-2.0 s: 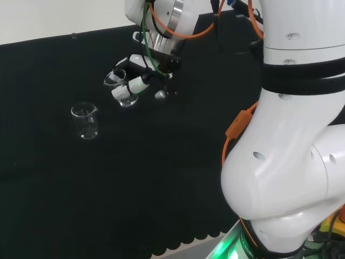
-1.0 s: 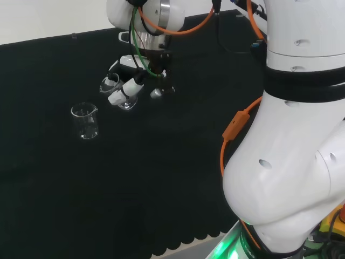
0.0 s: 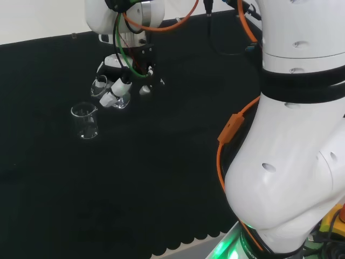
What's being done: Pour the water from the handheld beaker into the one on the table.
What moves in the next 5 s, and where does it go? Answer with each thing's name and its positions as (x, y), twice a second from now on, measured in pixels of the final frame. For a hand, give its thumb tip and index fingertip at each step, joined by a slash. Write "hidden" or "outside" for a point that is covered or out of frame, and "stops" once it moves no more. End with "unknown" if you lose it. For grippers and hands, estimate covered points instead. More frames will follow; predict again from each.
clear glass beaker: (111, 93) (110, 93) (109, 94) (109, 94) (106, 94) (104, 96) (104, 96) (104, 95) (104, 94) stops
white and black robot hand: (103, 103)/(99, 85) (102, 103)/(98, 85) (102, 104)/(97, 87) (102, 105)/(96, 88) (99, 106)/(93, 89) (98, 108)/(92, 91) stops

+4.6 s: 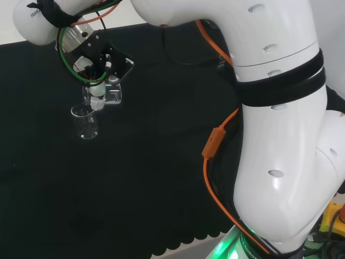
clear glass beaker: (102, 93) (102, 93) (102, 93) (102, 92) (101, 93) (100, 95) (99, 97) (95, 96) stops

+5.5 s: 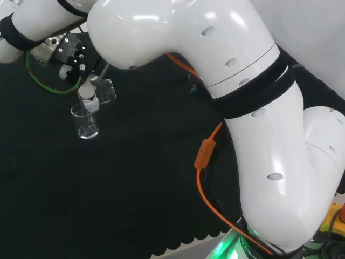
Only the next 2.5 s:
clear glass beaker: (97, 94) (98, 94) (98, 93) (98, 93) (105, 90) (105, 82)
white and black robot hand: (93, 109)/(86, 93) (95, 109)/(88, 93) (94, 108)/(87, 92) (95, 107)/(88, 92) (100, 104)/(94, 88) (99, 95)/(93, 78)

